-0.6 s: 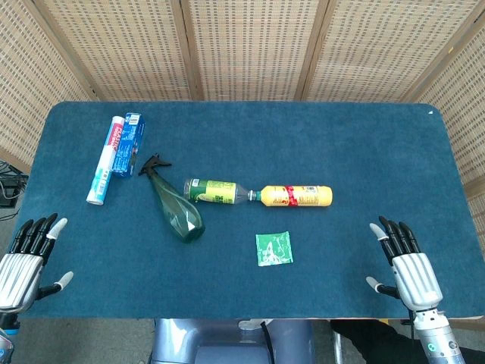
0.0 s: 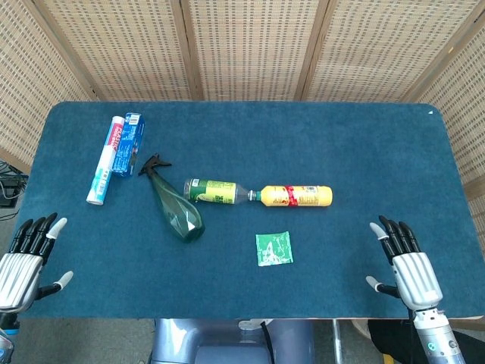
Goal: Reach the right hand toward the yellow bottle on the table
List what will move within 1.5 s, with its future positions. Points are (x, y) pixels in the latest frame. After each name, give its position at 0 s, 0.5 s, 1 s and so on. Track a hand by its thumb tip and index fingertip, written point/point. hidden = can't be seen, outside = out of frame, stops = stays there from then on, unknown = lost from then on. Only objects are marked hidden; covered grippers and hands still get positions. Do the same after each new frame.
left robot hand: (71, 273)/(65, 219) (69, 271)/(62, 219) (60, 264)/(54, 216) (49, 256)/(48, 215)
right robot hand: (368, 278)/(371, 224) (366, 276)/(370, 223) (352, 270)/(350, 225) (333, 259)/(321, 232)

